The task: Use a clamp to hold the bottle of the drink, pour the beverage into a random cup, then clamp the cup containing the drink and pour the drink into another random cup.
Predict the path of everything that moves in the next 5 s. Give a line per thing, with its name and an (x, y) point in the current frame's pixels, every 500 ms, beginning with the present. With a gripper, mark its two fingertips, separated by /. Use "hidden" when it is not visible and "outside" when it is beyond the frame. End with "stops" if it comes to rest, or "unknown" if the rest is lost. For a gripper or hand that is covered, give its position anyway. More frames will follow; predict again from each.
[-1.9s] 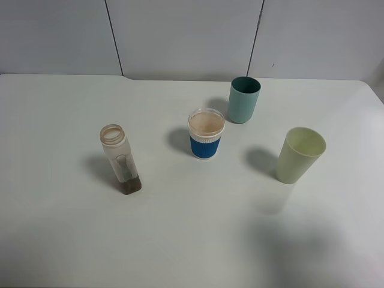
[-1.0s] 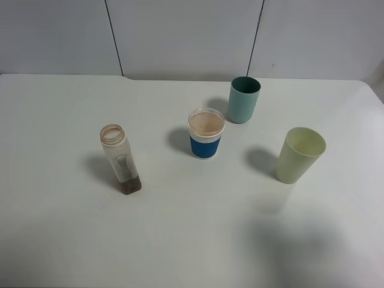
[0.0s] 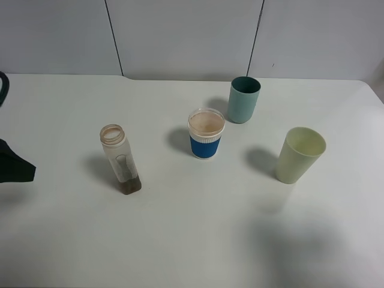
left gripper: (35, 170)/(5, 144) (72, 184)/(47, 157) (107, 195)/(86, 169) (132, 194)/(112, 174) (144, 190)/(115, 175) (147, 181)/(108, 172) (148, 183)/(105, 174) (149, 185)/(102, 175) (150, 183)/(103, 174) (149, 181)/(102, 172) (142, 172)/(99, 166)

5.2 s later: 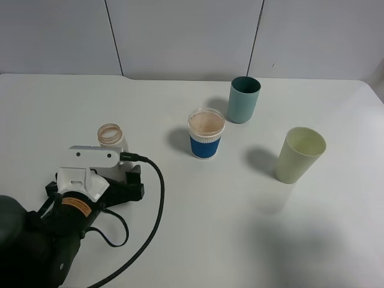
clear plastic drink bottle: (118, 160) (115, 158) (112, 156) (111, 151) (101, 127) (139, 83) (178, 76) (209, 84) (231, 89) (250, 96) (265, 106)
left gripper: (139, 167)/(97, 164) (134, 162)/(99, 161) (127, 167)/(100, 161) (124, 164)/(98, 157) (113, 142)/(88, 136) (146, 104)/(125, 85) (176, 95)/(162, 70) (203, 101)/(196, 72) (223, 105)/(220, 75) (241, 110)/(242, 80) (254, 120)/(258, 90)

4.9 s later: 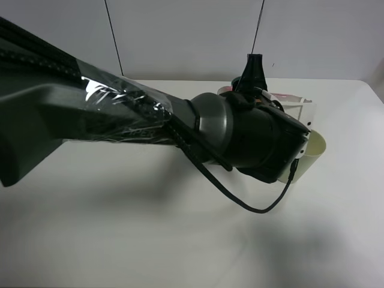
clear plastic drink bottle: (264, 107) (268, 104) (277, 93) (281, 86) (281, 84) (282, 80) (283, 77) (284, 73) (284, 65) (283, 58) (292, 57)
left gripper: (254, 120)/(257, 90) (257, 117)/(262, 87) (264, 105)/(272, 75) (268, 98)/(277, 68) (268, 95)/(278, 66) (268, 91)/(279, 62) (268, 88)/(281, 59) (269, 82)/(282, 55) (268, 74)/(285, 47) (268, 65)/(287, 40) (276, 64)/(297, 39)

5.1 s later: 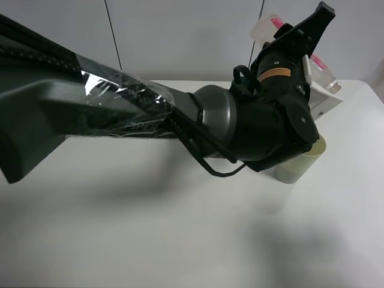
clear plastic drink bottle: (294, 58) (288, 55) (259, 59) (171, 79) (113, 78) (96, 92) (89, 112) (92, 118) stops
left gripper: (278, 64)/(299, 40) (275, 70)/(280, 39) (247, 79)/(238, 46) (170, 101)/(151, 80) (128, 99)/(100, 86) (113, 110)/(85, 99) (105, 127)/(78, 116) (107, 132)/(81, 122) (109, 135)/(79, 123) (112, 142)/(66, 125) (83, 136)/(38, 123)

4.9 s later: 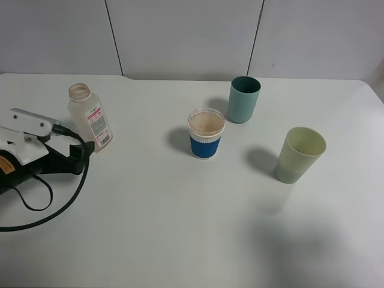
left gripper: (93, 145)/(46, 131) (50, 106)/(16, 98) outside outside outside outside outside outside outside outside outside

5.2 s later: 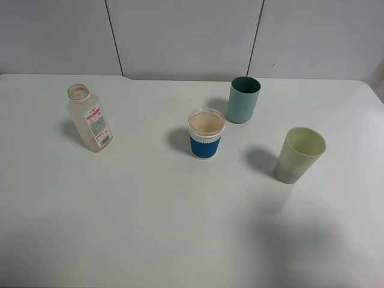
right gripper: outside outside (341, 96)/(343, 88) (303, 102)/(304, 94) (274, 104)/(275, 96) (293, 91)/(295, 84) (293, 95)/(294, 88) (291, 99)/(293, 92) (292, 99)/(293, 92) (292, 114)/(294, 107) (290, 144)/(291, 137)

